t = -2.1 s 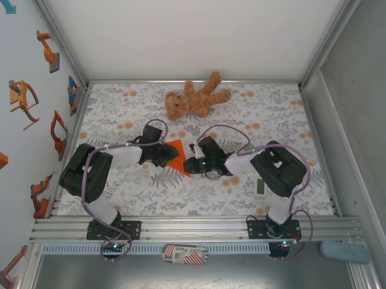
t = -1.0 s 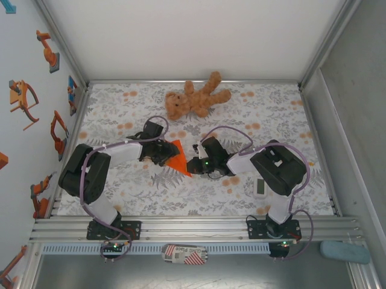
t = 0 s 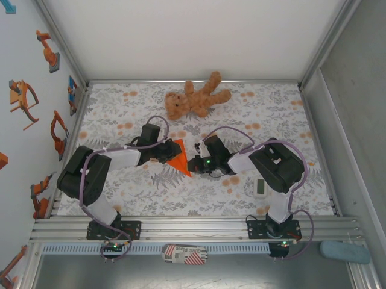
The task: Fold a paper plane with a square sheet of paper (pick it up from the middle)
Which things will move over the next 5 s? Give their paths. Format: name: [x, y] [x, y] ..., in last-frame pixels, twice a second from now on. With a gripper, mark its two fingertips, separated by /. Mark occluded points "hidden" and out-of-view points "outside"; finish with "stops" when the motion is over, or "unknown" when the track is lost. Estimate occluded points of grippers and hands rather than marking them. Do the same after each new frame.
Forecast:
robot's right gripper: [186, 168]/[186, 168] [185, 168]/[186, 168] [185, 168]/[186, 168] [186, 168]/[186, 168] [186, 168]/[186, 168] [186, 168]/[187, 168] [186, 168]/[187, 168] [187, 168]/[187, 168] [187, 168]/[187, 168] [186, 167]/[187, 168] [190, 163]/[193, 164]

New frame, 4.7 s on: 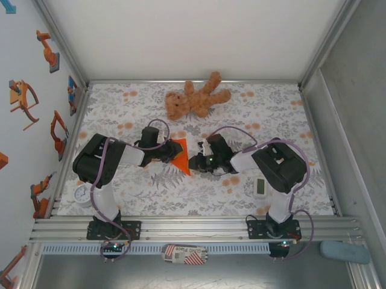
robot's left gripper: [183, 152]/[185, 151] [183, 152]/[185, 151] [184, 152]/[185, 151] [184, 152]/[185, 151] [184, 152]/[185, 151] [184, 152]/[185, 151] [178, 148]/[181, 146] [175, 157]/[179, 154] [175, 158]/[179, 155] [177, 153]/[180, 150] [179, 153]/[181, 151]
robot's right gripper: [187, 166]/[189, 167] [188, 156]/[190, 157] [186, 158]/[189, 158] [186, 156]/[189, 156] [185, 157]/[187, 158] stops

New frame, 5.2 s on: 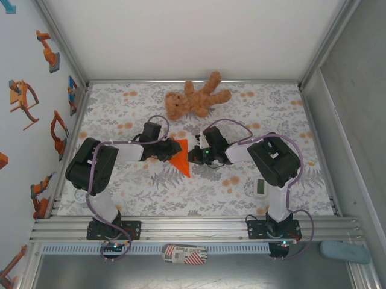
robot's right gripper: [187, 159]/[187, 159] [187, 159]/[187, 159] [186, 156]/[190, 158] [182, 163]/[183, 164] [182, 166]/[183, 166] [182, 168]/[184, 168] [183, 168]/[184, 168] [183, 173]/[184, 173] [183, 174]/[184, 174] [184, 175]/[185, 175] [187, 178]/[188, 178]

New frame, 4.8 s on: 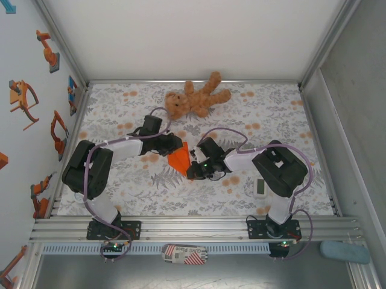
robot's right gripper: [187, 178]/[187, 178] [187, 178]/[188, 178] [188, 179]/[188, 179] [188, 166]/[191, 167] [183, 161]/[183, 161] [184, 165]/[185, 165] [185, 165]/[185, 165] [188, 169]/[188, 169] [190, 172]/[190, 172] [194, 179]/[194, 179] [193, 174]/[193, 174]

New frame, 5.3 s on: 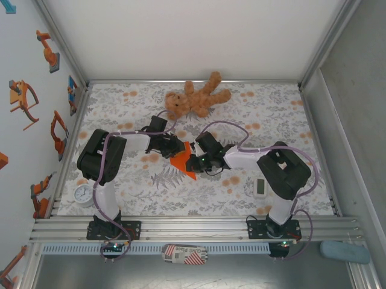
robot's left gripper: [183, 153]/[185, 151] [183, 152]/[185, 151] [183, 143]/[185, 142] [186, 157]/[187, 157] [184, 157]/[185, 156] [175, 146]/[176, 145] [161, 137]/[162, 136] [180, 153]/[182, 152] [181, 154]/[183, 153] [181, 152]/[184, 151] [166, 146]/[173, 142]
robot's right gripper: [186, 169]/[186, 169] [188, 172]/[188, 172] [187, 172]/[187, 172] [187, 172]/[188, 172] [188, 173]/[188, 173] [188, 173]/[188, 173] [189, 174]/[189, 174] [189, 174]/[189, 174] [193, 178]/[193, 178] [200, 179]/[201, 179] [187, 154]/[193, 155]

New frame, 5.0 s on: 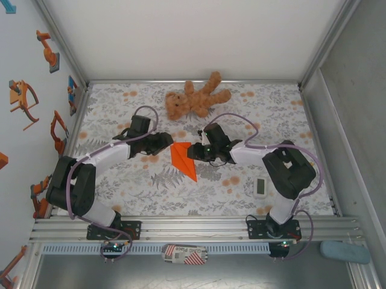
orange paper plane: [183, 158] [183, 158] [179, 146] [171, 126] [169, 120] [169, 116] [161, 123] [153, 129] [145, 136] [152, 143] [159, 149]
robot's left gripper: [166, 147]/[173, 142] [161, 149]/[169, 144] [155, 136]/[163, 130] [163, 125]/[168, 120] [171, 125]/[174, 122] [173, 120]/[174, 119] [173, 121]/[173, 121] [165, 126]/[166, 126] [155, 137]/[156, 137] [160, 146]/[161, 147] [166, 148]/[171, 151]
robot's right gripper: [187, 154]/[192, 155] [187, 155]/[188, 155] [183, 137]/[183, 137] [178, 119]/[178, 119] [177, 114]/[177, 114] [178, 110]/[178, 110] [181, 112]/[181, 113] [199, 117]/[201, 119] [229, 123]/[234, 124] [236, 127]/[242, 129] [234, 129]/[240, 131]

